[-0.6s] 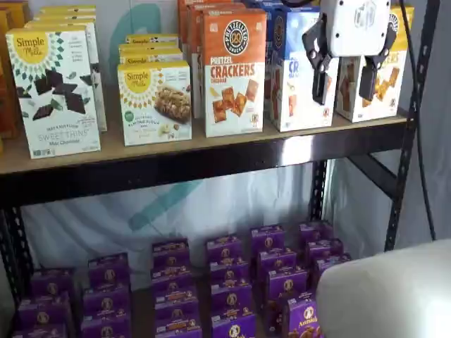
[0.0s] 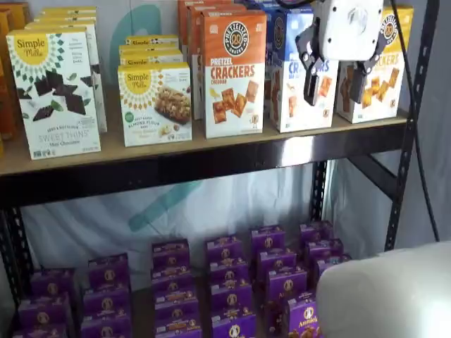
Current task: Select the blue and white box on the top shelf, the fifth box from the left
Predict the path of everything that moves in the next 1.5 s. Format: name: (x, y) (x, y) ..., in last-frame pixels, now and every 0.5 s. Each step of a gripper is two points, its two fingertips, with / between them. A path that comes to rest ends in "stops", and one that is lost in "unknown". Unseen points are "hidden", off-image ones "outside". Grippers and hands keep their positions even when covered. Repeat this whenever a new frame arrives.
robot gripper: (311, 105)/(357, 103) (303, 94)/(349, 90) (303, 80)/(347, 76) (304, 66)/(346, 63)

